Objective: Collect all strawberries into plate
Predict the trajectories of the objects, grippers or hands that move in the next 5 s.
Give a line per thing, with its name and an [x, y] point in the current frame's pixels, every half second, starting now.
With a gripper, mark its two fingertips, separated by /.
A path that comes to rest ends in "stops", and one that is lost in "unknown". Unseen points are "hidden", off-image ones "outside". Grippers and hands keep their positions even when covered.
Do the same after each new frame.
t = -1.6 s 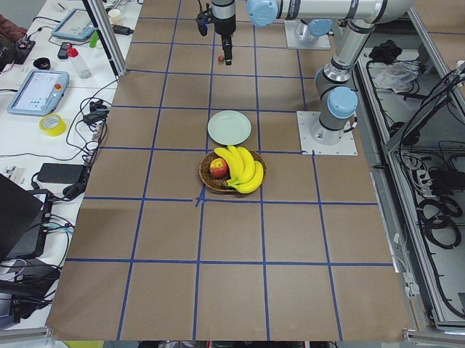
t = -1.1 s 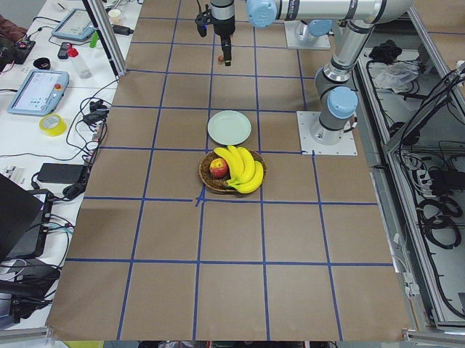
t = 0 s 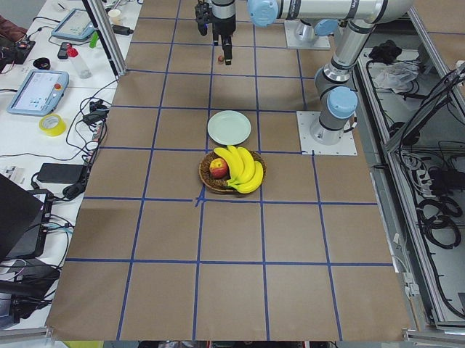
red strawberry: [221, 59] [221, 59] [221, 59] [221, 59] [216, 62] [221, 74] [226, 86] [229, 91] stops
robot's right gripper: [215, 43]/[216, 34] [218, 58]/[219, 48] [218, 64]/[219, 54] [220, 64]/[220, 59] [215, 64]/[216, 61] [220, 78]/[221, 76] [226, 92]/[228, 89] [225, 91]/[228, 84] [219, 70]/[221, 60] [224, 57]/[225, 46] [227, 63]/[229, 53]

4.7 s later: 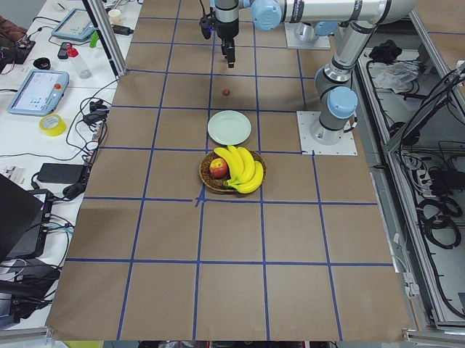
red strawberry: [227, 57] [227, 58] [227, 58] [228, 64] [230, 77] [231, 84] [232, 87] stops
robot's right gripper: [226, 59]/[227, 48] [227, 63]/[229, 55] [228, 63]/[228, 59] [225, 67]/[226, 64] [229, 83]/[231, 80] [229, 88]/[232, 84] [221, 74]/[225, 67] [216, 42]/[218, 34] [223, 30]/[222, 21] [230, 36]/[230, 28] [230, 39]/[230, 32]

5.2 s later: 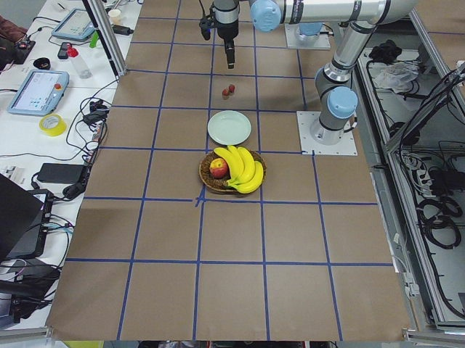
red strawberry: hidden hidden hidden [227, 73] [225, 78] [223, 84] [222, 88] stops
robot's left gripper: [231, 69]/[229, 54] [231, 69]/[229, 54] [231, 69]/[229, 54] [232, 70]/[229, 54] [231, 70]/[229, 55] [231, 70]/[229, 54] [231, 69]/[228, 54] [229, 69]/[226, 54] [226, 67]/[224, 51] [224, 72]/[222, 57] [222, 74]/[221, 59]
robot's right gripper: [230, 38]/[229, 34] [229, 37]/[229, 34] [230, 53]/[230, 51] [227, 74]/[228, 72] [224, 82]/[225, 80] [223, 81]/[226, 76] [221, 64]/[223, 57] [218, 33]/[220, 24] [223, 6]/outside outside outside

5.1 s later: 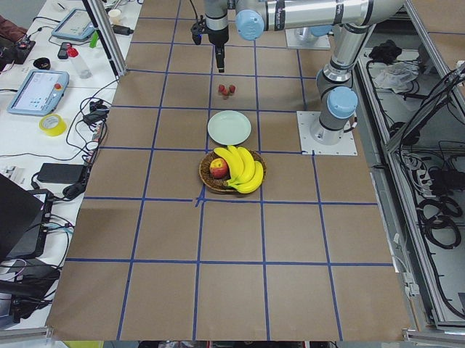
red strawberry: [222, 88] [222, 88] [222, 88] [222, 88] [222, 88] [221, 88] [219, 88] [213, 88] [207, 87] [207, 96] [214, 115]
robot's left gripper: [222, 74]/[221, 59] [217, 76]/[217, 61] [210, 83]/[211, 68] [209, 88]/[212, 74] [215, 92]/[217, 78] [218, 94]/[221, 81] [220, 94]/[222, 82] [221, 92]/[222, 87] [214, 87]/[215, 82] [202, 103]/[203, 97] [215, 127]/[214, 122]

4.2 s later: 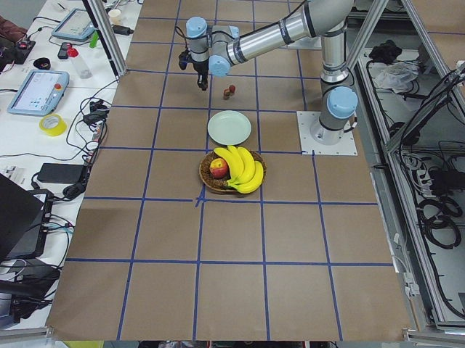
red strawberry: [203, 87] [211, 106] [218, 124] [223, 138] stops
robot's left gripper: [206, 90]/[207, 84] [208, 118]/[207, 113] [222, 134]/[221, 128] [227, 138]/[225, 128] [218, 124]/[216, 110] [219, 99]/[215, 87] [224, 90]/[223, 78] [224, 94]/[228, 81] [224, 97]/[227, 84] [226, 99]/[226, 87] [229, 97]/[228, 92]

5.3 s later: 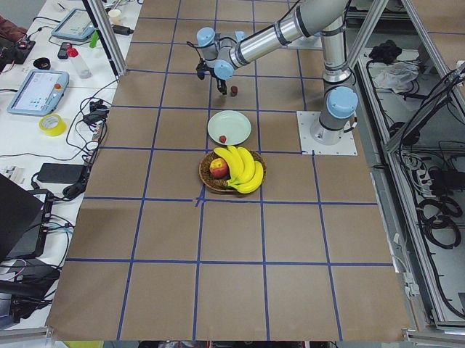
red strawberry: [224, 92] [213, 106] [214, 117] [216, 127] [215, 133] stops
red strawberry: [234, 90] [234, 90] hidden hidden hidden [234, 90] [234, 90] [234, 90] [233, 89] [226, 88] [217, 89]
robot's left gripper: [223, 95]/[223, 91] [213, 106]/[213, 101] [223, 126]/[222, 121] [227, 129]/[225, 121] [221, 114]/[219, 100] [222, 93]/[223, 79] [230, 91]/[233, 78] [232, 93]/[235, 81] [234, 94]/[236, 85] [228, 88]/[229, 84] [217, 98]/[218, 93]

